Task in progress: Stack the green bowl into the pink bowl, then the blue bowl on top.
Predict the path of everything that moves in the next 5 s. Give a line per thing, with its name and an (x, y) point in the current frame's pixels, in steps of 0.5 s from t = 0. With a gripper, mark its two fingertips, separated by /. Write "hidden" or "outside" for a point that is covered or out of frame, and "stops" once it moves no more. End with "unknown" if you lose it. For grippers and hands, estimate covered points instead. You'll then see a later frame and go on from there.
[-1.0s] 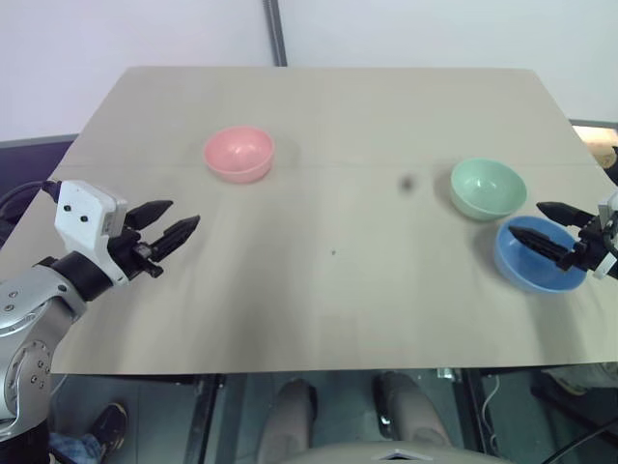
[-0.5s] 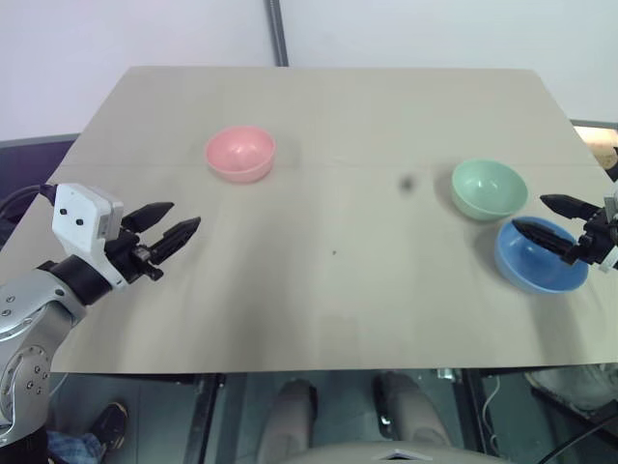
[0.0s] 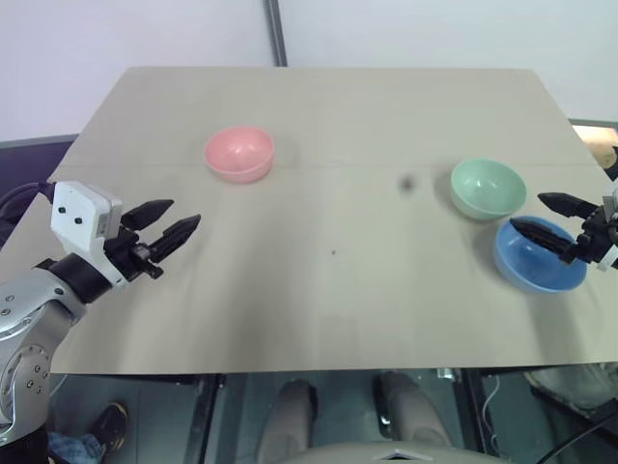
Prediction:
pink bowl: (239, 155) (239, 155) (239, 155) (239, 154) (234, 152) (231, 150) (265, 170) (325, 215) (351, 248) stops
left gripper: (175, 200)/(201, 215) (195, 190)/(218, 207) (230, 165)/(246, 186) (227, 156)/(241, 177) (228, 169)/(242, 186) (237, 177)/(243, 183) (264, 198)/(267, 203) (302, 243)/(301, 249) (323, 238)/(293, 277) (300, 161)/(300, 212) (233, 130)/(240, 157)
right gripper: (537, 195)/(509, 220) (487, 186)/(465, 219) (461, 178)/(441, 213) (465, 174)/(444, 208) (469, 169)/(445, 203) (471, 168)/(447, 201) (472, 168)/(447, 201) (470, 168)/(446, 201) (470, 167)/(446, 200) (466, 168)/(441, 201) (485, 167)/(455, 190)

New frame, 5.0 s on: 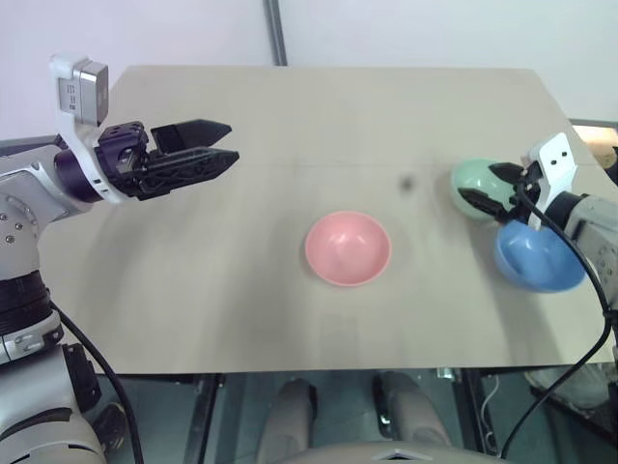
green bowl: (489, 189) (489, 189) (493, 188) (481, 177) (367, 183) (348, 242) stops
blue bowl: (541, 255) (543, 256) (547, 257) (548, 258) (548, 258) (548, 258) (548, 258) (548, 258) (548, 258) (548, 252) (434, 192)
left gripper: (233, 129)/(240, 156) (231, 145)/(240, 174) (235, 149)/(244, 178) (237, 152)/(247, 181) (240, 152)/(251, 181) (243, 152)/(254, 181) (246, 153)/(255, 184) (268, 166)/(266, 204) (282, 167)/(277, 206) (283, 165)/(278, 205) (278, 170)/(276, 208)
right gripper: (488, 166)/(457, 189) (454, 175)/(431, 203) (463, 192)/(450, 206) (455, 197)/(448, 203) (368, 208)/(353, 226) (338, 241)/(336, 270) (424, 223)/(416, 243) (507, 240)/(491, 256) (520, 267)/(503, 282) (519, 267)/(510, 273) (421, 214)/(412, 226)

